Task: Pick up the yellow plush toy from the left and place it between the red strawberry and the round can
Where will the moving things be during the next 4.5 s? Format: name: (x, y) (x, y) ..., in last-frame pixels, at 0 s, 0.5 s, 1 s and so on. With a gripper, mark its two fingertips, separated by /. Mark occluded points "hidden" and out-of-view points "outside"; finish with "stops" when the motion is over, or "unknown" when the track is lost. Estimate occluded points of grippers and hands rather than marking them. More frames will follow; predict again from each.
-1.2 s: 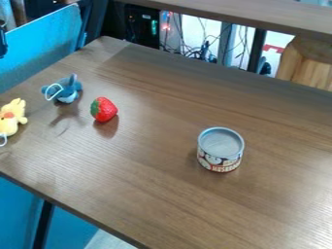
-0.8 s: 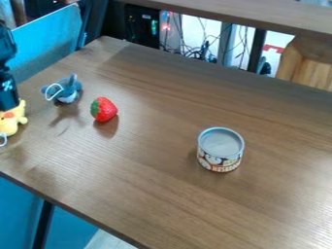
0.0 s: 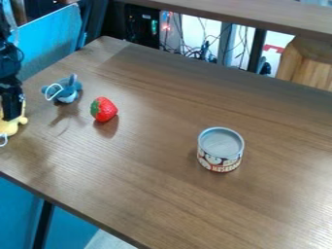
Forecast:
yellow plush duck: (9, 119) (13, 116) (29, 106) (44, 95) (94, 95) (144, 100) (154, 116) (155, 124) (150, 127) (150, 127)
black robot gripper: (12, 120)/(0, 108) (24, 121)/(3, 109) (36, 113)/(19, 102) (47, 105)/(35, 96) (95, 105)/(87, 96) (144, 110)/(138, 101) (156, 124)/(148, 115) (152, 122)/(140, 111) (137, 108)/(120, 96) (115, 105)/(94, 91)

